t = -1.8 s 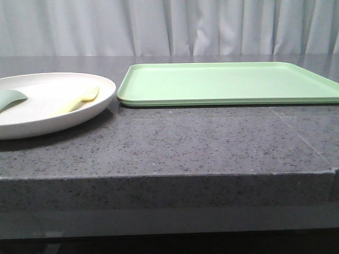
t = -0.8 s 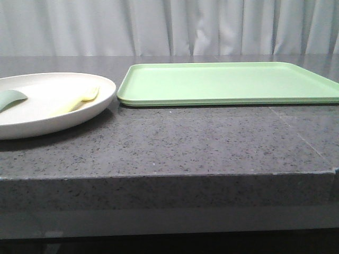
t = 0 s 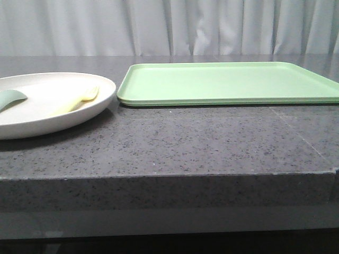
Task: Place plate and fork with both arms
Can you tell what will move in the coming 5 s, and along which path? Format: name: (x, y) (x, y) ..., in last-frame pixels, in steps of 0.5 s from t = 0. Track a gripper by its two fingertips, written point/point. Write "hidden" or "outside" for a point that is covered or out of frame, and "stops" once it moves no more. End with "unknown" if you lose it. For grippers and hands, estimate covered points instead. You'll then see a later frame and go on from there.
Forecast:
pale round plate: (36, 105) (36, 105) (36, 105) (36, 105) (36, 105) (36, 105) (36, 105) (34, 105) (35, 99) (37, 59) (161, 40)
yellow plastic fork: (74, 102) (74, 102) (74, 102) (74, 102) (74, 102) (74, 102) (74, 102) (72, 102) (71, 102) (77, 54) (199, 37)
grey-green spoon: (5, 101) (5, 101) (5, 101) (5, 101) (5, 101) (5, 101) (5, 101) (4, 100) (5, 91) (6, 56) (129, 42)
robot's left gripper: outside outside outside outside outside outside outside outside outside outside (92, 39)/(93, 38)

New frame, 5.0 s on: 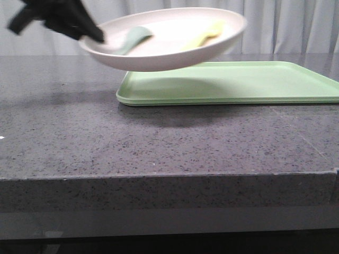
pale round plate: (164, 40) (220, 55) (225, 66) (214, 74) stops
yellow plastic fork: (202, 37) (251, 54) (253, 66) (240, 75) stops
grey-green spoon: (132, 41) (188, 56) (194, 66) (185, 74) stops
robot's left gripper: (96, 39)/(97, 38) (168, 57)/(169, 57) (158, 72)/(159, 71) (152, 75)/(158, 72) (139, 28)/(156, 21) (108, 12)/(108, 12) outside outside outside outside outside
robot's right gripper: outside outside outside outside outside outside outside outside outside (229, 25)/(266, 34) (217, 70)/(251, 74)

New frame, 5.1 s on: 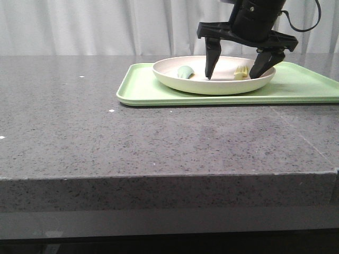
yellow plastic fork: (240, 76) (237, 75) (242, 48) (283, 37) (301, 67) (297, 82) stops
robot's right gripper: (217, 70)/(251, 75) (232, 74)/(241, 75) (232, 58)/(237, 59) (291, 31)/(296, 31) (300, 67)/(305, 67) (295, 70)/(310, 69) outside outside outside outside outside

